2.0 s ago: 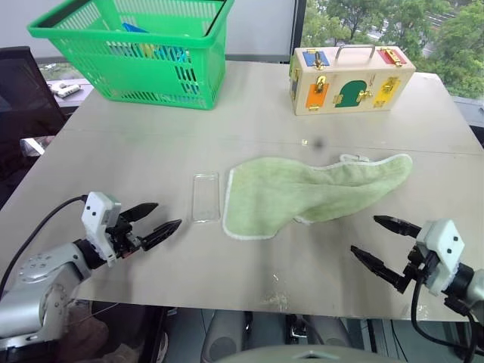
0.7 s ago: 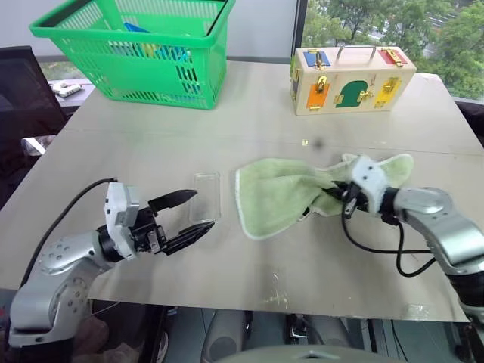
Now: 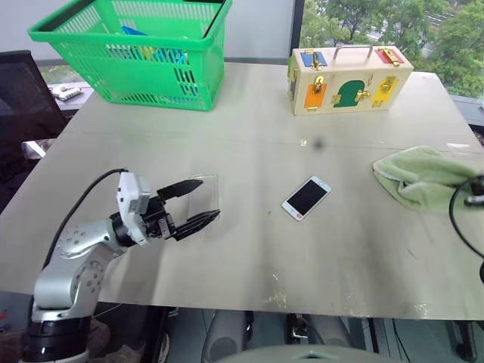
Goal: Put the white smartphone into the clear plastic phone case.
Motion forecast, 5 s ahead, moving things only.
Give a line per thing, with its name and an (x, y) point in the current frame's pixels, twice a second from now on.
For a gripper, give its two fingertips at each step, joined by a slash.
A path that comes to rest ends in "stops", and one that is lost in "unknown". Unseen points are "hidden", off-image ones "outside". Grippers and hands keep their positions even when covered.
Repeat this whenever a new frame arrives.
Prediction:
light green towel: (428, 178) (426, 200) stops
clear plastic phone case: (206, 197) (206, 197) (206, 197) (206, 197) (203, 196) (205, 197) (207, 197) (197, 213) (194, 213) (199, 209) (203, 206)
left gripper: (203, 181)/(220, 211) (198, 185)/(215, 213) (185, 174)/(190, 207) (200, 185)/(192, 218) (199, 186)/(191, 219) (199, 188)/(188, 219) (203, 196)/(195, 216) (221, 200)/(220, 206) (222, 194)/(225, 216) (198, 201)/(209, 224) (212, 214)/(213, 217)
right gripper: (463, 184)/(461, 189) (446, 214)/(439, 225) (399, 166)/(375, 206) (307, 197)/(299, 253) (315, 166)/(311, 210) (310, 166)/(308, 212) (308, 170)/(305, 217) (307, 174)/(304, 221) (306, 178)/(302, 225) (307, 177)/(305, 223) (310, 180)/(307, 226)

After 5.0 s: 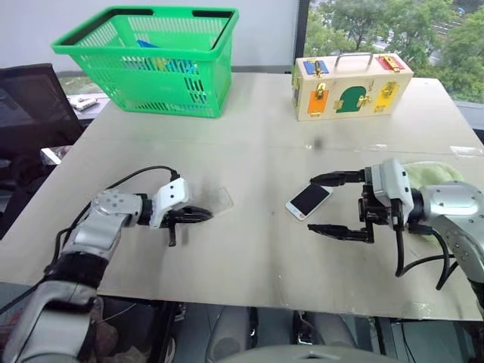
light green towel: (426, 200) (439, 209) (440, 207) (427, 200) stops
clear plastic phone case: (203, 206) (232, 173) (267, 125) (258, 182) (255, 210) stops
white smartphone: (308, 198) (318, 200) (318, 199) (309, 198) (312, 198) (311, 198) (310, 198) (310, 198) (310, 198) (309, 197) (318, 195)
left gripper: (212, 214)/(213, 217) (240, 184)/(240, 187) (276, 138)/(275, 142) (265, 193)/(265, 196) (258, 219)/(259, 222) (259, 222)/(259, 225) (256, 203)/(259, 230) (232, 187)/(244, 216) (219, 184)/(233, 209) (215, 180)/(232, 203) (215, 184)/(232, 209)
right gripper: (310, 180)/(307, 226) (313, 180)/(306, 223) (315, 181)/(306, 223) (316, 180)/(306, 220) (320, 185)/(306, 222) (321, 188)/(306, 223) (320, 177)/(307, 212) (319, 173)/(316, 208) (302, 183)/(315, 214) (296, 186)/(313, 211) (309, 187)/(314, 208)

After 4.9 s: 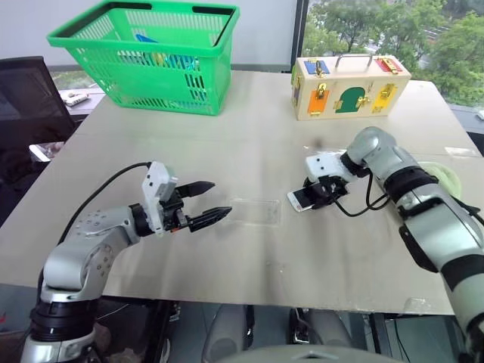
clear plastic phone case: (252, 212) (254, 213) (253, 213) (250, 214) (251, 214) (250, 213) (248, 214) (247, 214) (260, 213) (270, 210) (273, 209)
white smartphone: (314, 195) (333, 196) (334, 197) (322, 197) (296, 203) (286, 201) (284, 199) (283, 198) (286, 198) (287, 196) (277, 200)
left gripper: (215, 184)/(232, 208) (215, 186)/(232, 212) (214, 191)/(230, 218) (206, 205)/(222, 233) (215, 208)/(222, 227) (215, 207)/(220, 222) (215, 210)/(218, 220) (212, 216)/(213, 220) (227, 219)/(227, 221) (225, 216)/(225, 219) (210, 220)/(210, 223)
right gripper: (304, 187)/(312, 208) (327, 185)/(322, 210) (332, 186)/(325, 211) (326, 188)/(316, 208) (300, 194)/(292, 216) (291, 192)/(282, 215) (289, 190)/(281, 213) (288, 189)/(281, 213) (290, 189)/(283, 213) (290, 186)/(286, 211) (278, 191)/(278, 214)

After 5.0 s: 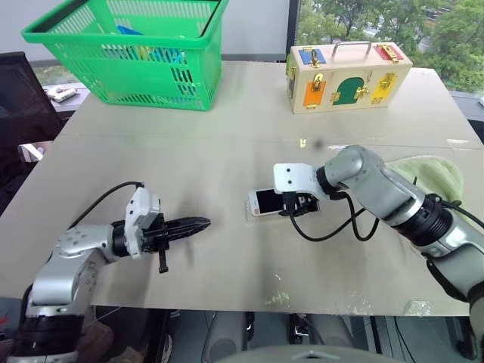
white smartphone: (277, 200) (282, 204) (284, 206) stops
left gripper: (210, 220)/(210, 223) (204, 219)/(205, 222) (208, 219)/(209, 222) (209, 219)/(210, 222) (210, 219)/(210, 221) (211, 218)/(211, 221) (215, 219)/(215, 221) (220, 216)/(220, 219) (229, 215)/(229, 217) (234, 215)/(235, 218) (245, 213)/(245, 216)
right gripper: (278, 191)/(278, 214) (281, 194)/(283, 216) (281, 194)/(285, 218) (274, 196)/(278, 216) (267, 197)/(272, 213) (261, 197)/(265, 207) (266, 197)/(267, 200) (268, 208)/(269, 211) (291, 191)/(291, 195) (320, 186)/(320, 189) (316, 199)/(316, 202)

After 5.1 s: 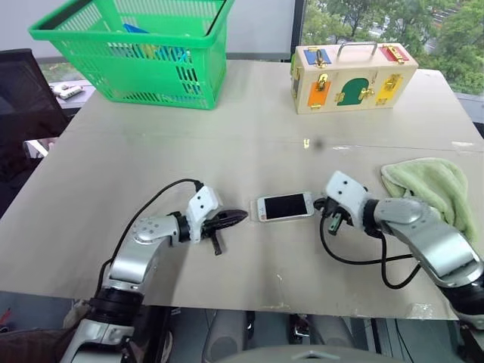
light green towel: (429, 199) (429, 199) (429, 199) (429, 199) (429, 199) (429, 199) (429, 199) (425, 200) (422, 206) stops
clear plastic phone case: (278, 209) (277, 206) (275, 203) (274, 201) (273, 201) (271, 201) (271, 201) (272, 203) (275, 206) stops
white smartphone: (285, 206) (277, 203) (275, 202) (274, 199) (273, 200) (271, 200) (271, 200) (272, 201) (275, 205) stops
left gripper: (247, 213)/(247, 215) (248, 211)/(249, 213) (246, 202)/(247, 204) (241, 194)/(241, 197) (228, 188)/(228, 191) (265, 199)/(265, 202) (262, 200)/(262, 202) (261, 203)/(261, 205) (262, 208)/(262, 211) stops
right gripper: (314, 203)/(314, 206) (305, 198)/(305, 201) (302, 202)/(302, 205) (305, 196)/(305, 199) (315, 183)/(315, 186) (301, 188)/(301, 191) (298, 198)/(298, 201) (288, 200)/(288, 203) (290, 203)/(290, 206) stops

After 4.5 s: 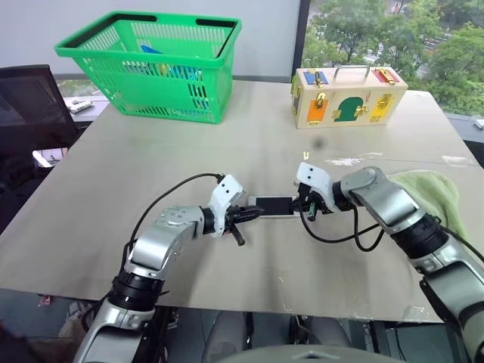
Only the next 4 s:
light green towel: (422, 208) (421, 208) (421, 209) (420, 209) (431, 203) (431, 201) (427, 200) (413, 200) (422, 199)
left gripper: (264, 209)/(264, 211) (263, 209)/(263, 211) (263, 209)/(263, 212) (262, 209)/(262, 212) (243, 185)/(244, 188) (241, 198)/(242, 201) (241, 205)/(241, 207) (237, 206)/(239, 209) (226, 183)/(234, 189)
right gripper: (291, 204)/(291, 207) (291, 205)/(291, 207) (291, 205)/(292, 208) (291, 205)/(291, 208) (297, 204)/(297, 207) (291, 205)/(291, 208) (290, 206)/(291, 209) (283, 209)/(284, 212) (296, 186)/(289, 200)

